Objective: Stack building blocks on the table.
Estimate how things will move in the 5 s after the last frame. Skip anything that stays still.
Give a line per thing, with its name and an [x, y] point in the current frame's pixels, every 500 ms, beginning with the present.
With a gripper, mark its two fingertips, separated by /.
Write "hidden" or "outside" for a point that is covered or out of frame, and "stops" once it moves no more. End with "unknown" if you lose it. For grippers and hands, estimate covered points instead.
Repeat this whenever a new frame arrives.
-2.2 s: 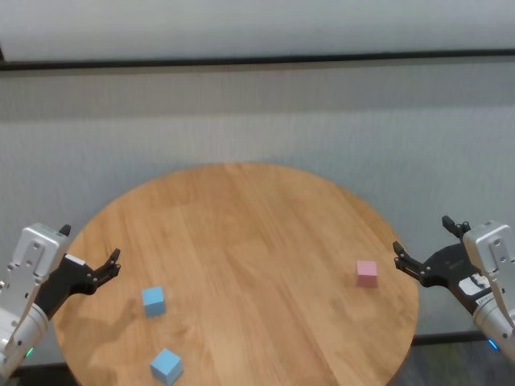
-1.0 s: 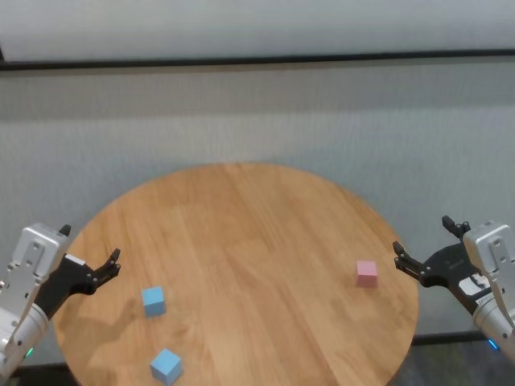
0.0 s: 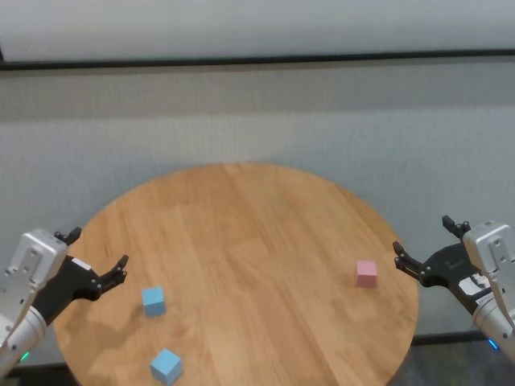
robot's left gripper: [78, 222]/[122, 249] [85, 228]/[123, 260] [85, 245]/[120, 279] [99, 271]/[132, 307] [114, 300]/[144, 337] [126, 315]/[156, 355] [136, 320]/[164, 362] [150, 329]/[177, 373] [161, 333]/[187, 378] [163, 332]/[189, 375] [164, 331]/[191, 373]

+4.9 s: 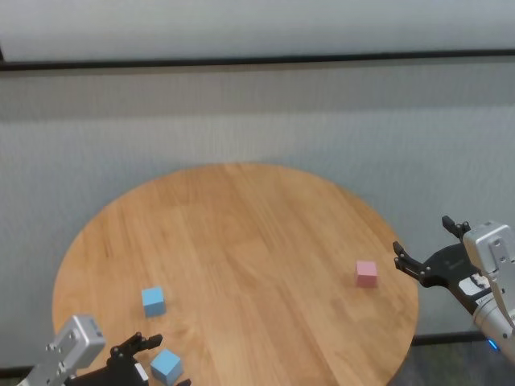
light blue cube: [167, 367] [167, 367] [167, 367] [167, 367] [167, 367] [166, 367] [166, 367] [168, 362] [176, 333] [208, 290] [235, 268]
robot's left gripper: [164, 331]/[190, 373] [165, 331]/[191, 372] [165, 331]/[192, 372] [166, 332]/[192, 372] [165, 333]/[191, 374] [166, 335]/[190, 373] [170, 341]/[187, 368] [172, 341]/[183, 358] [182, 311]/[193, 327] [212, 268]/[223, 283] [237, 250]/[248, 264]

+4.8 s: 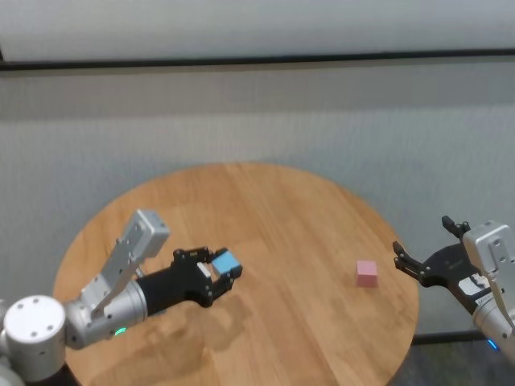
light blue cube: [227, 265] [248, 272] [259, 277] [254, 277] [251, 275] [248, 272] [245, 274] [246, 277] stops
robot's left gripper: [228, 253]/[240, 267] [250, 253]/[261, 267] [263, 260]/[274, 273] [259, 260]/[269, 273] [256, 256]/[266, 268] [252, 257]/[263, 268] [248, 254]/[261, 269] [236, 238]/[259, 262] [207, 226]/[236, 255] [183, 231]/[212, 261] [173, 235]/[202, 265]

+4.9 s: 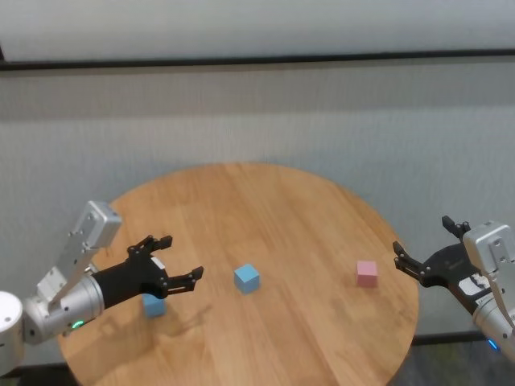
robot's right gripper: [396, 243]/[441, 220] [396, 244]/[441, 222] [393, 250]/[438, 228] [386, 261]/[430, 241] [375, 275]/[416, 255] [362, 279]/[401, 259] [353, 271]/[391, 251] [351, 266]/[389, 248] [349, 267]/[386, 252] [345, 269]/[382, 254] [341, 269]/[378, 253]

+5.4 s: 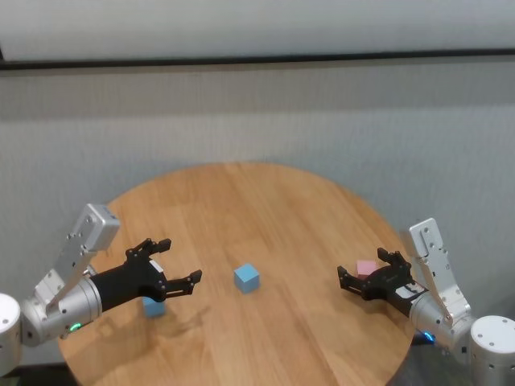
pink cube: [366, 274] [366, 274] [366, 274] [366, 274] [365, 275] [365, 271] [368, 256] [363, 240] [325, 224] [290, 231] [258, 246]
robot's right gripper: [340, 269]/[376, 253] [339, 270]/[376, 254] [338, 272]/[374, 256] [338, 272]/[371, 258] [342, 270]/[365, 260] [346, 265]/[364, 257] [349, 249]/[367, 240] [338, 234]/[356, 223] [298, 222]/[316, 210] [256, 228]/[273, 215] [234, 247]/[250, 232]

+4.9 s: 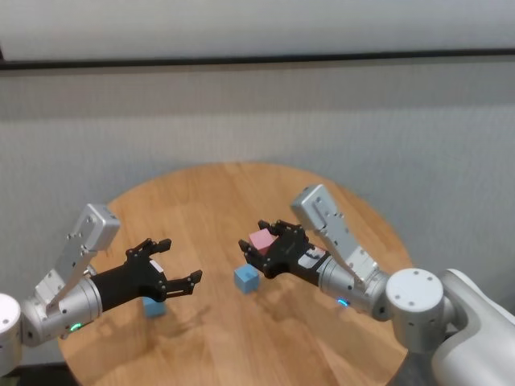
pink cube: [263, 242] [244, 257] [242, 257] [244, 252] [252, 253] [254, 255] [251, 258] [251, 261] [249, 264] stops
robot's right gripper: [237, 243]/[253, 229] [223, 257]/[239, 242] [218, 256]/[234, 241] [221, 252]/[236, 237] [230, 254]/[244, 238] [230, 256]/[244, 241] [228, 259]/[242, 244] [228, 263]/[242, 247] [226, 265]/[241, 250] stops

